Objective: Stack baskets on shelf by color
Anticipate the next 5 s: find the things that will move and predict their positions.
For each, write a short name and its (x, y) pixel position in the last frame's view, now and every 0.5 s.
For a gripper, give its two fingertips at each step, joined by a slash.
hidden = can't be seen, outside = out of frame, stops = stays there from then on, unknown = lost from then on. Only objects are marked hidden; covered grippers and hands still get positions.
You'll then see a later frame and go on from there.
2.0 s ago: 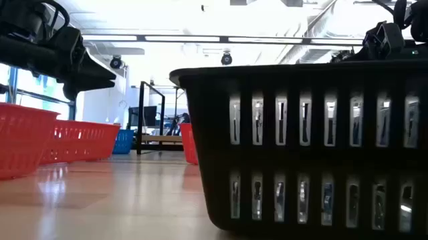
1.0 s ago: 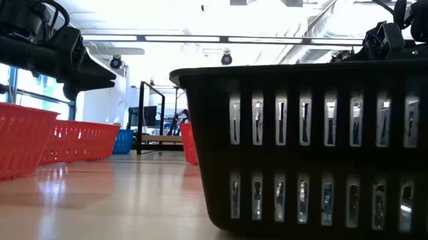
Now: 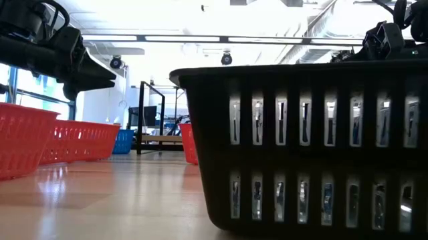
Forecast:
robot's left gripper: (115, 84)/(116, 78) (115, 84)/(116, 78) (115, 85)/(116, 78) (119, 65)/(119, 51) (117, 9)/outside (117, 3)/outside (101, 27)/(92, 8) (74, 52)/(58, 35) (29, 81)/outside (14, 107)/outside (20, 131)/outside

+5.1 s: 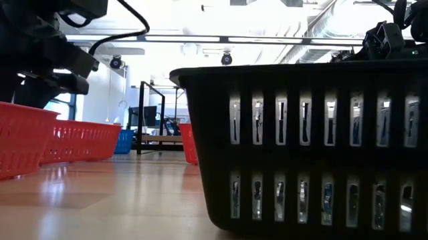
red plastic basket: (72, 141) (67, 131) (104, 79) (135, 83) (166, 88) (176, 99) (174, 113) (173, 118) (174, 120) (175, 122) (175, 123)
robot's left gripper: (16, 135)/outside (2, 121)/outside (86, 53)/(86, 52) (160, 45)/(160, 45) (173, 73)/(173, 73) (172, 101)/(172, 101) (168, 112)/(168, 113) (168, 112)/(168, 113) (171, 111)/(170, 112) (185, 76)/(185, 75) (192, 24)/(193, 20)

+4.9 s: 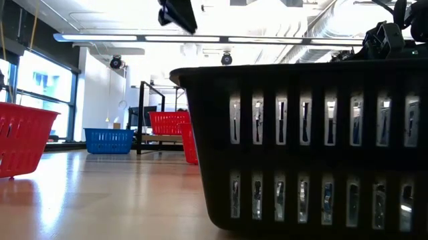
robot's left gripper: (193, 32)/(195, 29) (193, 13)/(195, 9) (190, 31)/(192, 26) (181, 42)/(182, 36) (167, 33)/(168, 27) stops
robot's right gripper: (327, 71)/(325, 80) (326, 67)/(325, 80) (332, 32)/(328, 47) (352, 28)/(351, 44) (369, 23)/(368, 44) outside outside outside outside outside outside

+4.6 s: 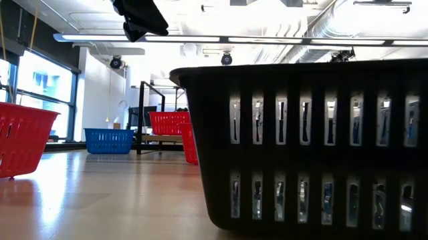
black plastic basket: hidden hidden (361, 39) (301, 42) hidden hidden hidden hidden hidden hidden hidden
robot's left gripper: (167, 34)/(167, 28) (167, 34)/(167, 29) (166, 35)/(166, 30) (163, 38)/(162, 33) (164, 41)/(164, 36) (165, 46)/(166, 41) stops
robot's right gripper: outside outside outside (288, 33)/(288, 33) (276, 60)/(276, 60) (278, 98)/(278, 98) (272, 107)/(272, 107) (273, 116)/(273, 116) (273, 117)/(273, 117) (276, 122)/(276, 122) (275, 122)/(273, 121)

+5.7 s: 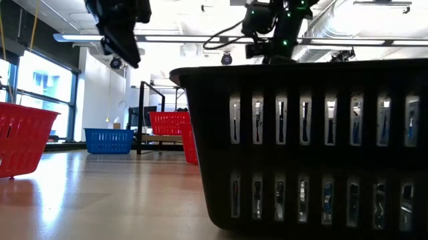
blue plastic basket: (109, 141) (109, 141) (109, 141) (109, 141) (109, 141) (108, 141) (106, 138) (110, 110) (116, 77) (144, 48) (179, 29)
robot's left gripper: (137, 68)/(139, 62) (110, 82)/(109, 81) (106, 103)/(103, 107) (110, 111)/(107, 116) (108, 127)/(105, 133) (105, 136)/(103, 139) (103, 137)/(103, 138) (98, 115)/(98, 115) (111, 78)/(111, 78) (138, 43)/(138, 43) (176, 25)/(176, 25)
robot's right gripper: (266, 98)/(264, 97) (252, 61)/(253, 61) (260, 47)/(261, 46) (264, 46)/(266, 46) (264, 46)/(266, 46) (265, 47)/(267, 47) (266, 48)/(269, 48) (272, 51)/(275, 51) (271, 49)/(274, 50) (274, 49)/(279, 49) (275, 49)/(280, 50)

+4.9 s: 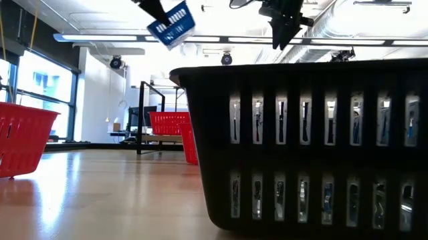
blue plastic basket: (172, 26) (202, 45) (213, 82) (215, 87) hidden hidden hidden hidden hidden hidden hidden
robot's left gripper: (169, 26)/(169, 26) (198, 45)/(198, 45) (207, 79)/(207, 79) (212, 82)/(212, 82) (216, 95)/(216, 95) (214, 109)/(214, 109) (214, 113)/(214, 113) (214, 112)/(214, 113) (216, 111)/(217, 111) (212, 92)/(213, 91) (193, 61)/(192, 58)
robot's right gripper: (275, 49)/(280, 50) (275, 49)/(280, 50) (275, 49)/(280, 50) (275, 49)/(280, 50) (275, 49)/(280, 50) (275, 49)/(280, 50) (275, 49)/(280, 50) (275, 49)/(280, 50) (272, 48)/(278, 49) (269, 38)/(275, 41) (276, 5)/(281, 13)

